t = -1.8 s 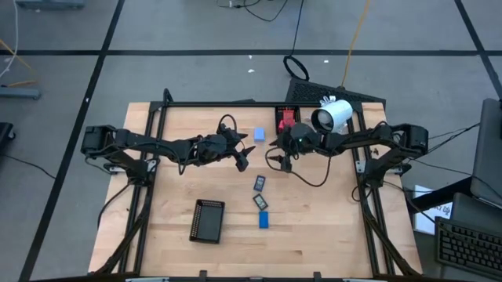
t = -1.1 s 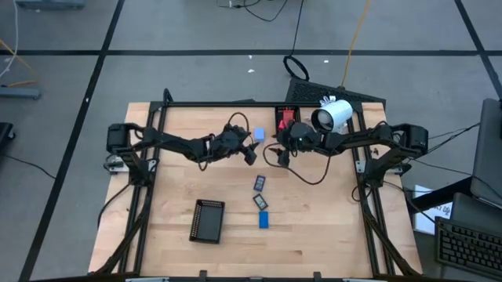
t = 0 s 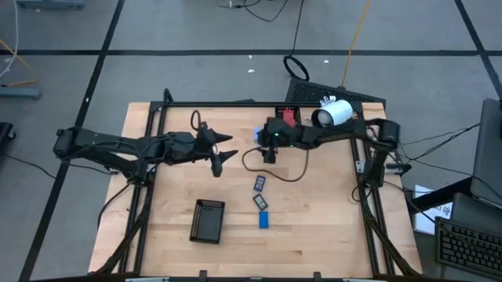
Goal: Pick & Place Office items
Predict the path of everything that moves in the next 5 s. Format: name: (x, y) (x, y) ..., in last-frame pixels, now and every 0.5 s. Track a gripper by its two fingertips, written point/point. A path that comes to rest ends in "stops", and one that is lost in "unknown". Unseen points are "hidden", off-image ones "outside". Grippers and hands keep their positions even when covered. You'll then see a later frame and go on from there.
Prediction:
light blue eraser: (259, 134) hidden hidden hidden (260, 152) (260, 153) (260, 154) (260, 155) (267, 142) (279, 118) (282, 115)
robot's right gripper: (255, 146)/(256, 132) (255, 140)/(257, 126) (255, 149)/(257, 138) (252, 158)/(253, 144) (255, 152)/(257, 139) (258, 160)/(259, 147) (258, 161)/(260, 149) (258, 161)/(259, 149) (262, 149)/(264, 136) (275, 120)/(281, 110) (278, 119)/(284, 109)

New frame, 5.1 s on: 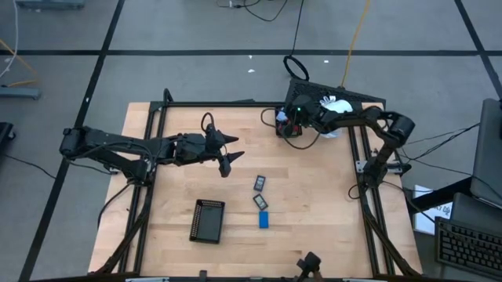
robot's left gripper: (239, 138)/(244, 151) (239, 138)/(244, 151) (239, 138)/(244, 151) (239, 139)/(244, 151) (239, 139)/(244, 151) (243, 146)/(247, 158) (259, 155)/(262, 167) (260, 154)/(263, 167) (260, 154)/(263, 167) (257, 158)/(261, 170) (249, 171)/(254, 183)
robot's right gripper: (278, 120)/(285, 111) (278, 121)/(285, 111) (276, 120)/(285, 108) (276, 125)/(284, 111) (277, 160)/(278, 144) (282, 179)/(279, 162) (314, 168)/(309, 149) (320, 166)/(318, 148) (315, 165)/(315, 149) stops

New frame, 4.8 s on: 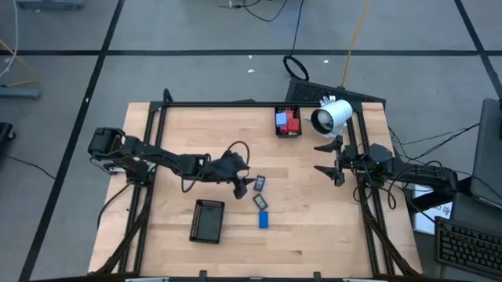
robot's left gripper: (251, 167)/(256, 178) (255, 176)/(262, 187) (257, 179)/(266, 188) (257, 179)/(261, 185) (252, 178)/(259, 187) (252, 178)/(258, 190) (255, 181)/(256, 189) (255, 183)/(256, 186) (247, 184)/(247, 187) (224, 200)/(224, 202) (209, 214)/(209, 217)

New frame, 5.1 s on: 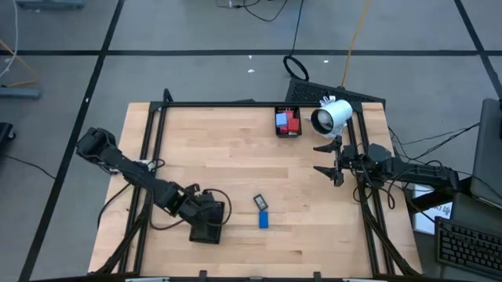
robot's left gripper: (208, 212)/(209, 215) (210, 206)/(212, 215) (225, 206)/(225, 216) (253, 199)/(251, 208) (255, 201)/(249, 215) (264, 202)/(257, 220) (263, 198)/(258, 217) (217, 178)/(209, 201) (194, 168)/(187, 188) (197, 170)/(191, 190) (199, 167)/(195, 186)
robot's right gripper: (312, 168)/(312, 152) (312, 168)/(312, 152) (312, 168)/(312, 152) (312, 168)/(312, 152) (312, 168)/(312, 152) (312, 168)/(312, 152) (312, 168)/(312, 152) (312, 160)/(315, 144) (316, 154)/(315, 144) (321, 162)/(315, 151) (281, 218)/(274, 195)

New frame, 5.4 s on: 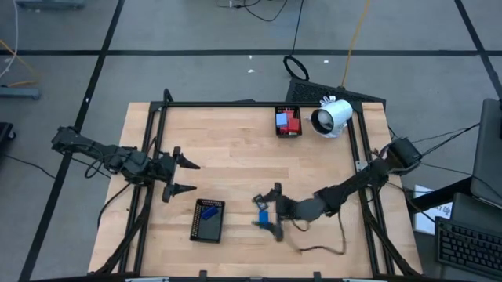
bright blue eraser: (264, 219) hidden hidden hidden hidden hidden hidden hidden (250, 178) stops
robot's left gripper: (200, 168)/(197, 188) (201, 168)/(197, 188) (201, 168)/(197, 188) (201, 168)/(197, 188) (201, 168)/(197, 188) (201, 168)/(197, 188) (201, 168)/(197, 187) (214, 172)/(214, 188) (233, 172)/(236, 187) (249, 172)/(251, 187) (250, 173)/(252, 182)
robot's right gripper: (253, 223)/(253, 202) (250, 233)/(250, 214) (264, 240)/(265, 224) (278, 227)/(284, 213) (280, 216)/(290, 205) (281, 217)/(290, 207) (283, 215)/(288, 209) (269, 199)/(272, 191) (251, 180)/(254, 172) stops

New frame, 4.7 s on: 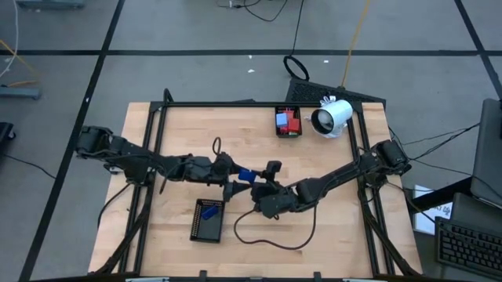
bright blue eraser: (247, 175) (248, 176) (244, 175) (231, 184) (213, 199) (201, 213) (204, 223) (209, 227) stops
robot's left gripper: (250, 171)/(252, 186) (250, 176)/(251, 180) (250, 175)/(250, 178) (229, 175)/(230, 178) (212, 189)/(212, 192) (204, 215)/(203, 218) (205, 223)/(204, 228) (208, 221)/(206, 226) (198, 198)/(195, 204) (194, 189)/(191, 195) (199, 185)/(197, 191)
robot's right gripper: (250, 178)/(253, 170) (251, 180)/(254, 171) (248, 188)/(254, 176) (262, 187)/(270, 173) (272, 187)/(276, 174) (274, 184)/(278, 171) (274, 181)/(278, 169) (273, 184)/(277, 171) (260, 206)/(264, 192) (258, 209)/(265, 197) (259, 208)/(267, 197)

